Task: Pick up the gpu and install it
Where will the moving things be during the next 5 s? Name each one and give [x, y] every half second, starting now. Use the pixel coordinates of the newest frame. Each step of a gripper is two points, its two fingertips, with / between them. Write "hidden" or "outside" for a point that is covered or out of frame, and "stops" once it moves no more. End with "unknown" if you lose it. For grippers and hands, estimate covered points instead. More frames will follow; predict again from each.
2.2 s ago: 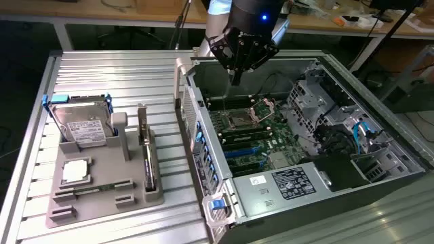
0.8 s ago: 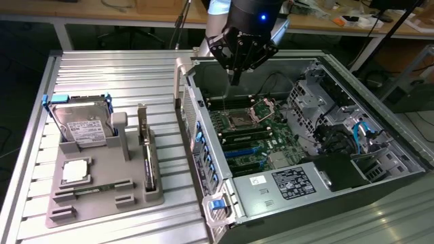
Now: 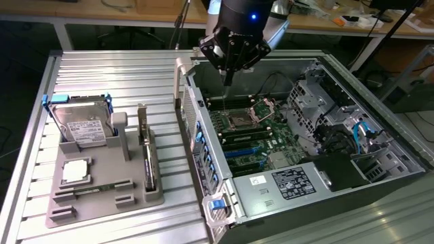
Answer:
gripper: [225, 82]/[225, 82] [222, 82]/[222, 82] [220, 82]/[219, 82] [217, 82]/[217, 82] [213, 83]/[213, 83] [210, 83]/[209, 83] [206, 83]/[206, 83] [203, 83]/[202, 83] [199, 83]/[199, 83] [196, 84]/[196, 84] [194, 84]/[193, 84]

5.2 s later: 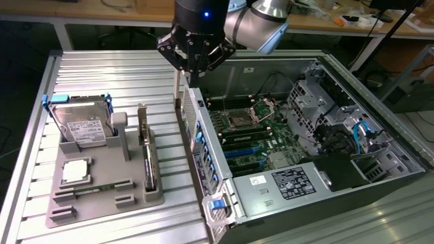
gripper: [193, 84]/[192, 84] [191, 84]/[191, 84] [191, 84]/[190, 84] [190, 84]/[190, 84] [190, 84]/[189, 84] [189, 84]/[188, 84] [188, 84]/[188, 84] [187, 84]/[187, 84] [186, 84]/[185, 84] [182, 85]/[182, 85] [177, 85]/[176, 85]

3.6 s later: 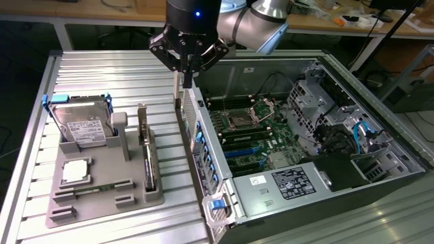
gripper: [187, 84]/[186, 84] [185, 84]/[185, 84] [181, 85]/[180, 85] [176, 85]/[176, 85] [173, 86]/[172, 86] [170, 86]/[169, 86] [167, 87]/[166, 87] [164, 87]/[164, 87] [159, 88]/[159, 88] [155, 89]/[155, 89] [152, 91]/[152, 91]

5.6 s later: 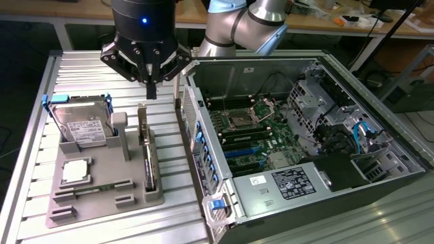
gripper: [152, 95]/[152, 96] [150, 101]/[150, 101] [149, 106]/[149, 106] [147, 110]/[147, 110] [145, 113]/[145, 113] [145, 114]/[144, 114] stops

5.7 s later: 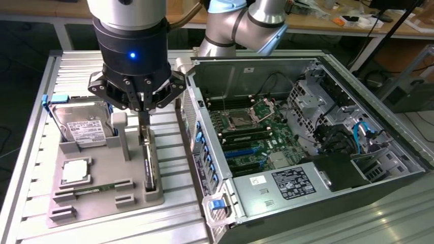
gripper: [145, 120]/[145, 120] [145, 122]/[145, 122] [146, 123]/[145, 123] [146, 124]/[145, 125] [146, 126]/[145, 126] [146, 127]/[145, 127] [146, 128]/[146, 128] stops

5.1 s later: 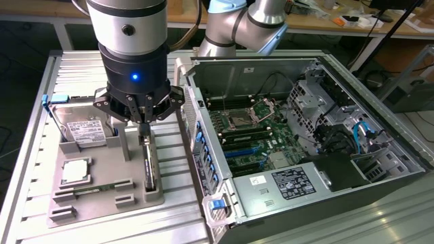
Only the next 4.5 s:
gripper: [146, 131]/[146, 131] [146, 131]/[146, 131] [146, 131]/[146, 131] [146, 133]/[146, 133] [147, 134]/[146, 134] [150, 134]/[142, 135] [156, 133]/[137, 135] [158, 135]/[135, 137] [158, 142]/[136, 144] [158, 150]/[137, 151]

